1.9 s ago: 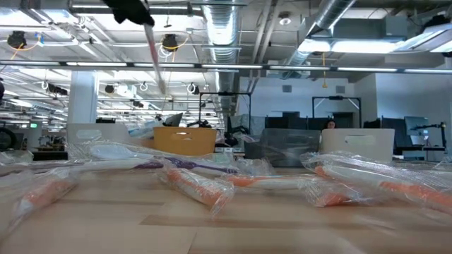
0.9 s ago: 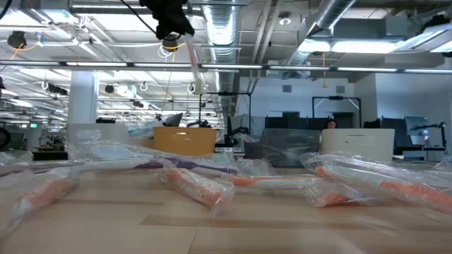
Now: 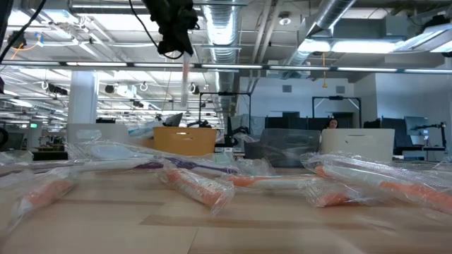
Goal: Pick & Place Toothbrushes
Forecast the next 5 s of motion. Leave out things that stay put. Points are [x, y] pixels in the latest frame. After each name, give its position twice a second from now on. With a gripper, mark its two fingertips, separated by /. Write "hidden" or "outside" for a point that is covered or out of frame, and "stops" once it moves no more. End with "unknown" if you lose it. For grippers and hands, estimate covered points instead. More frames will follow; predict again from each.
wrapped pink toothbrush: [185, 80] [182, 81] [179, 95] [177, 112] [175, 129] [176, 130] hidden hidden hidden hidden hidden
robot's left gripper: [189, 54]/[190, 53] [188, 55]/[188, 54] [188, 68]/[189, 68] [190, 93]/[190, 92] [190, 109]/[191, 108] [193, 109]/[194, 108] [191, 112]/[192, 110] [183, 88]/[185, 88] [165, 14]/[163, 2] [160, 28]/[152, 13] [150, 39]/[136, 26]
robot's right gripper: outside outside outside outside outside outside outside outside outside [381, 54]/[389, 58] [379, 75]/[383, 86]

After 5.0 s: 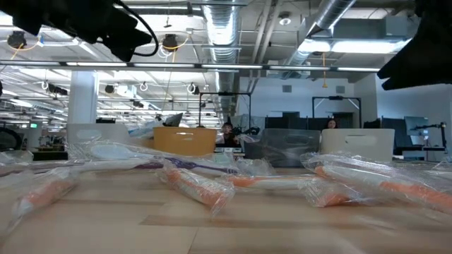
wrapped purple toothbrush: [374, 168] [374, 168] [374, 168] [374, 168] [375, 168] [375, 168] [380, 167] [382, 157] [359, 123] [317, 70] [275, 96]
wrapped orange toothbrush: [284, 182] [284, 182] [284, 182] [284, 182] [284, 182] [284, 182] [301, 182] [325, 183] stops
wrapped orange toothbrush: [387, 186] [387, 186] [387, 186] [387, 186] [387, 186] [388, 186] [400, 184] [417, 181] stops
wrapped orange toothbrush: [343, 195] [343, 195] [343, 195] [343, 195] [344, 195] [347, 195] [364, 195] [388, 195] stops
robot's left gripper: [150, 39]/[136, 26] [138, 52]/[121, 39] [135, 59]/[117, 47] [135, 65]/[117, 51] [138, 71]/[121, 57] [139, 68]/[122, 55] [139, 68]/[121, 54] [136, 73]/[119, 60] [130, 82]/[112, 70] [131, 77]/[113, 64] [131, 76]/[113, 63]
robot's right gripper: [379, 75]/[383, 86] [361, 92]/[356, 103] [355, 117]/[341, 123] [360, 154]/[346, 154] [373, 156]/[356, 159] [363, 185]/[347, 181] [351, 184]/[344, 183] [340, 179]/[338, 179] [301, 126]/[301, 126] [280, 68]/[280, 68] [248, 90]/[248, 90]

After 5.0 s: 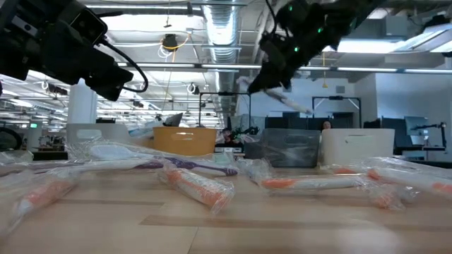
wrapped purple toothbrush: [275, 96] [288, 120] [293, 139] [296, 149] [298, 152] stops
robot's left gripper: [131, 76]/[113, 63] [131, 77]/[113, 64] [131, 76]/[113, 63] [131, 76]/[113, 64] [131, 76]/[113, 64] [131, 76]/[113, 64] [114, 56]/[87, 40] [116, 36]/[76, 12] outside outside [146, 13]/outside
robot's right gripper: [248, 90]/[248, 90] [259, 114]/[260, 114] [262, 138]/[264, 139] [261, 140]/[267, 142] [262, 105]/[269, 107] [257, 37]/[259, 41] outside outside/[274, 8] outside/[272, 14] outside/[274, 17] [276, 5]/[272, 27]

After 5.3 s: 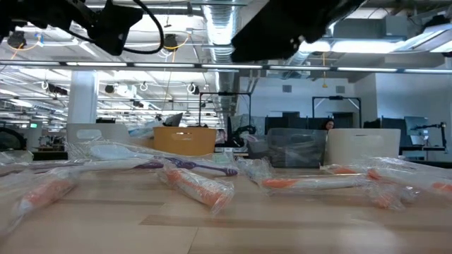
robot's left gripper: [141, 14]/outside [130, 27]/outside [129, 31]/outside [129, 32]/outside [129, 33]/outside [128, 33]/outside [128, 34]/outside [128, 34]/outside [128, 35]/outside stops
robot's right gripper: [231, 45]/[230, 59] [194, 124]/[195, 120] [206, 164]/[200, 155] [208, 144]/[202, 137] [207, 143]/[200, 136] [207, 143]/[198, 135] [215, 153]/[202, 142] [203, 148]/[192, 137] [202, 147]/[190, 136] [205, 182]/[189, 167] [207, 182]/[197, 173]

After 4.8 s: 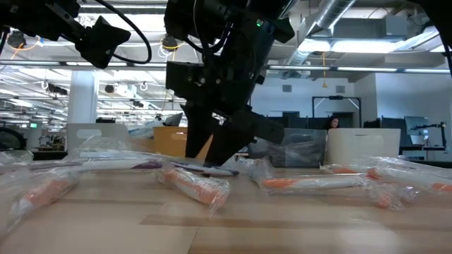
wrapped white toothbrush: [153, 159] [152, 159] [183, 109] [239, 63] [332, 25] [339, 62] [344, 108] hidden hidden hidden hidden
wrapped blue toothbrush: [256, 169] [258, 169] [265, 168] [269, 168] stops
robot's left gripper: [128, 35]/outside [127, 39]/[87, 1] [124, 51]/[84, 16] [127, 45]/[83, 23] [136, 40]/[102, 30] [142, 42]/[115, 33] [144, 44]/[115, 35] [142, 50]/[113, 42] [142, 50]/[113, 42] [142, 52]/[113, 41] [137, 47]/[108, 15]
robot's right gripper: [205, 182]/[190, 167] [208, 180]/[207, 180] [219, 144]/[218, 144] [283, 71]/[283, 71] [345, 32]/[345, 32] [350, 70]/[350, 70] [344, 121]/[344, 121] [356, 147]/[358, 147] [351, 136]/[362, 137] [355, 95]/[363, 99] [325, 16]/[320, 27]

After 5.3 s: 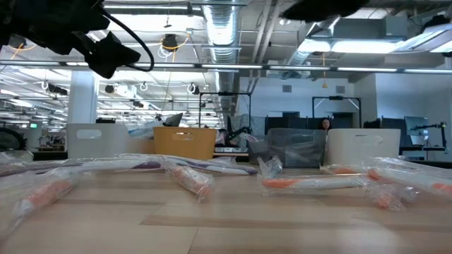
wrapped blue toothbrush: [269, 168] [269, 168] [269, 168] [269, 168] [269, 168] [266, 170] [263, 172] [263, 172] [258, 139] [252, 99] [249, 74]
robot's left gripper: [138, 56]/[109, 27] [137, 56]/[106, 26] [128, 65]/[92, 37] [129, 62]/[94, 31] [130, 61]/[95, 30] [131, 56]/[96, 23] [131, 58]/[95, 25] [131, 58]/[95, 26] [132, 57]/[96, 25] [138, 37]/[102, 1] [143, 46]/[102, 32]
robot's right gripper: [293, 11]/[285, 14] [240, 110]/[235, 103] [290, 95]/[276, 92] [288, 119]/[275, 116] [279, 127]/[267, 123] [276, 164]/[263, 159] [286, 192]/[272, 188] [288, 193]/[284, 192] [297, 166]/[296, 166] [290, 125]/[288, 125] [234, 36]/[232, 37]

